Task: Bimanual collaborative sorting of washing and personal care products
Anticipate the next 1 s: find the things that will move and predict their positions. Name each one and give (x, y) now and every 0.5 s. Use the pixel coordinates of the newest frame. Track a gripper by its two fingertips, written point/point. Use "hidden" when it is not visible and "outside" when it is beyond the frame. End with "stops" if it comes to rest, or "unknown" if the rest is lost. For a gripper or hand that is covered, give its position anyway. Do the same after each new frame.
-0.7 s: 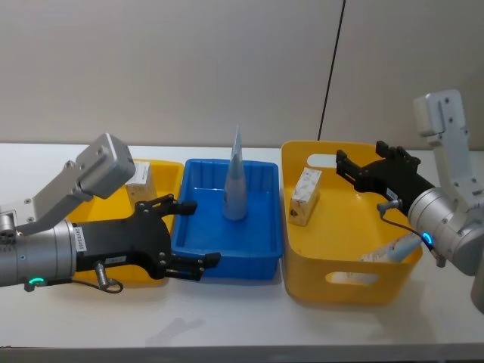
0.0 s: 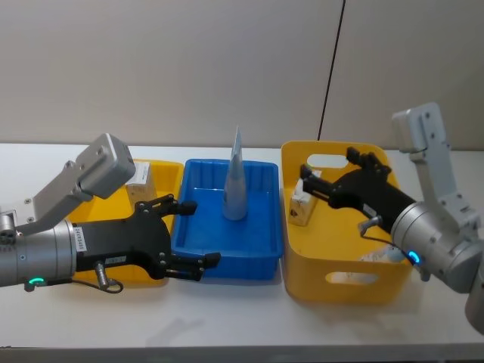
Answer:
robot's right gripper: (303, 169)/(348, 150) (269, 196)/(312, 170) (257, 208)/(298, 180)

